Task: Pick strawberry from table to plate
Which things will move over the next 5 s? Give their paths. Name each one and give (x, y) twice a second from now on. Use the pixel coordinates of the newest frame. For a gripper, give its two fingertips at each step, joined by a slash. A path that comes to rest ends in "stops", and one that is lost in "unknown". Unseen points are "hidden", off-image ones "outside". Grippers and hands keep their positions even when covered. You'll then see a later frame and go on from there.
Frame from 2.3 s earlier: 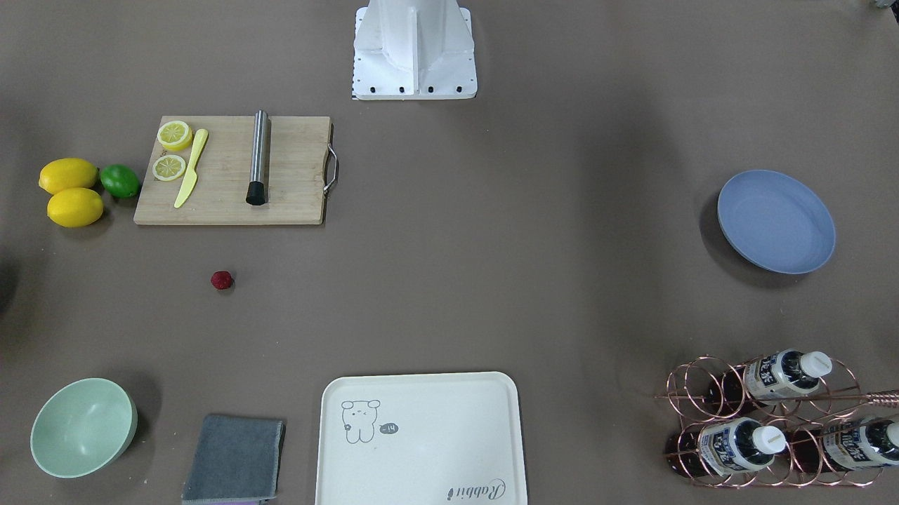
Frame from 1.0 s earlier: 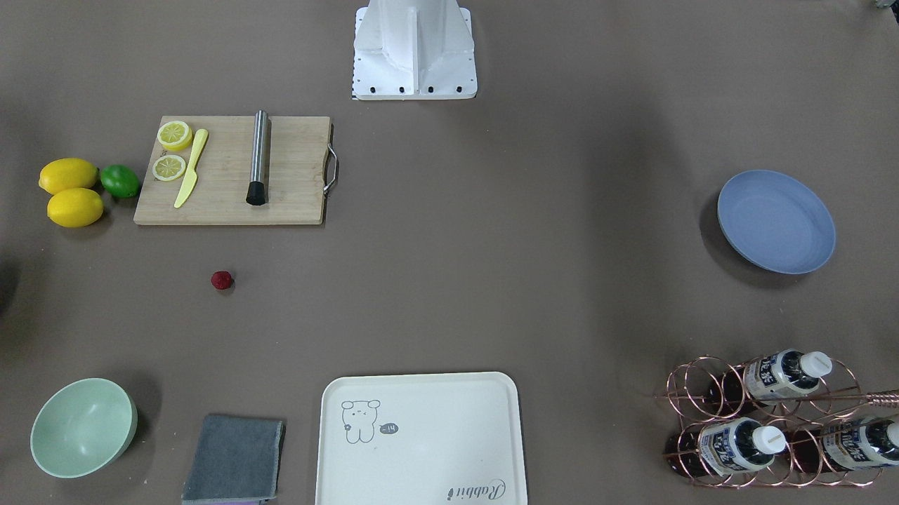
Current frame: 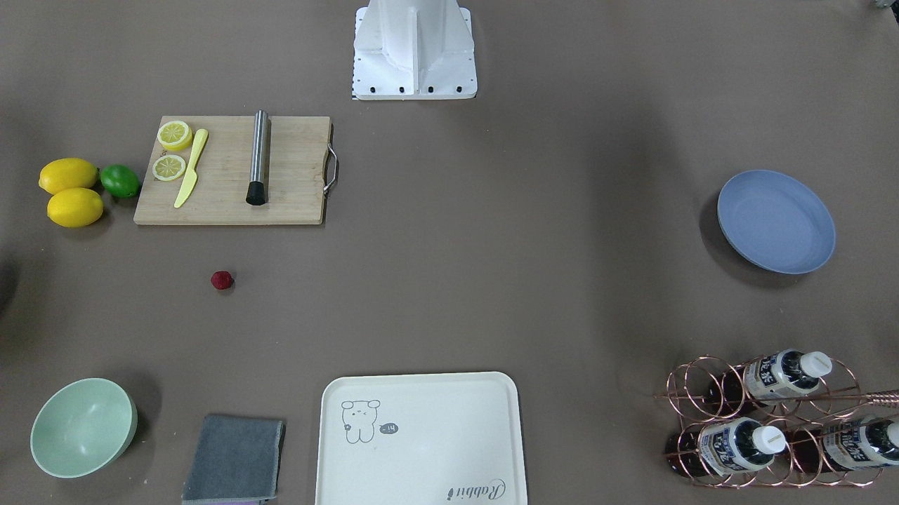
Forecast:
blue plate: (777, 222) (777, 222) (777, 222) (777, 222) (777, 222) (758, 229) (725, 240) (693, 252) (570, 241) (445, 227) (435, 229)
robot's left gripper: outside outside outside/(895, 208) (877, 243)/(833, 232) (851, 230)/(811, 218) (829, 224)/(815, 220) (802, 220)/(800, 219) (761, 248)/(759, 248) (615, 241)/(613, 241) (505, 217)/(503, 217) (483, 216)/(481, 216)
robot's right gripper: outside outside outside outside outside outside outside outside (74, 255)/(12, 259) (153, 267)/(97, 268) (189, 266)/(135, 265)

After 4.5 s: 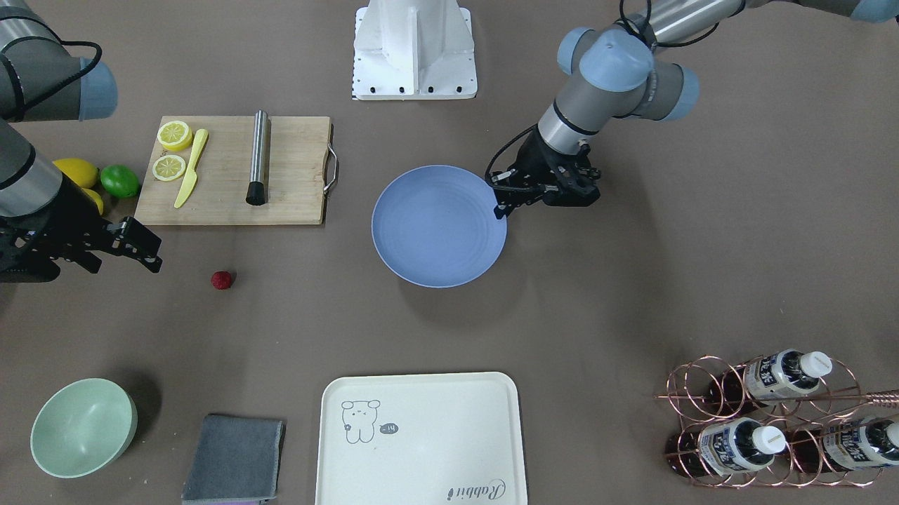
red strawberry: (222, 281) (222, 281) (222, 281) (222, 281) (222, 281) (224, 280) (257, 266) (290, 252) (348, 229) (402, 221) (423, 233)
robot's left gripper: (500, 216)/(498, 216) (483, 216)/(481, 216) (497, 217)/(473, 217) (514, 219)/(473, 219) (519, 223)/(476, 222) (524, 227)/(481, 225) (589, 256)/(542, 250) (673, 275)/(621, 270) (783, 270)/(729, 260) (861, 255)/(806, 244) (874, 250)/(819, 241)
robot's right gripper: (157, 267)/(101, 268) (192, 266)/(137, 265) (212, 271)/(159, 269) (224, 288)/(173, 287) (237, 284)/(187, 284) (237, 281)/(209, 280) (238, 278)/(221, 278) (278, 261)/(260, 261) (361, 230)/(344, 230) (415, 218)/(398, 218) (430, 239)/(413, 239)

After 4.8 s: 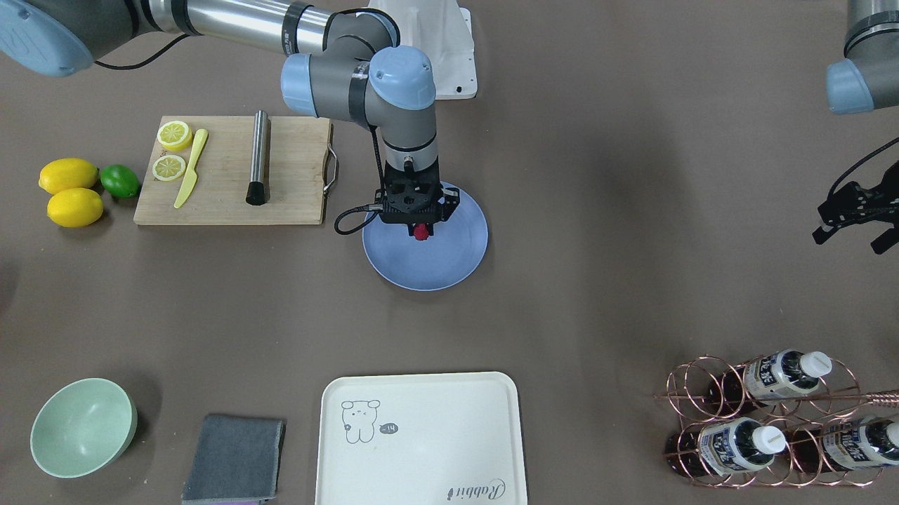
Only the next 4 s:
robot's left gripper: (872, 250)/(818, 241) (874, 250)/(820, 241) (874, 250)/(820, 241) (887, 238)/(835, 229) outside/(873, 215) outside outside outside outside
robot's right gripper: (428, 234)/(411, 234) (432, 239)/(414, 239) (445, 225)/(401, 224) (324, 208)/(265, 205) (34, 216)/outside outside outside outside outside

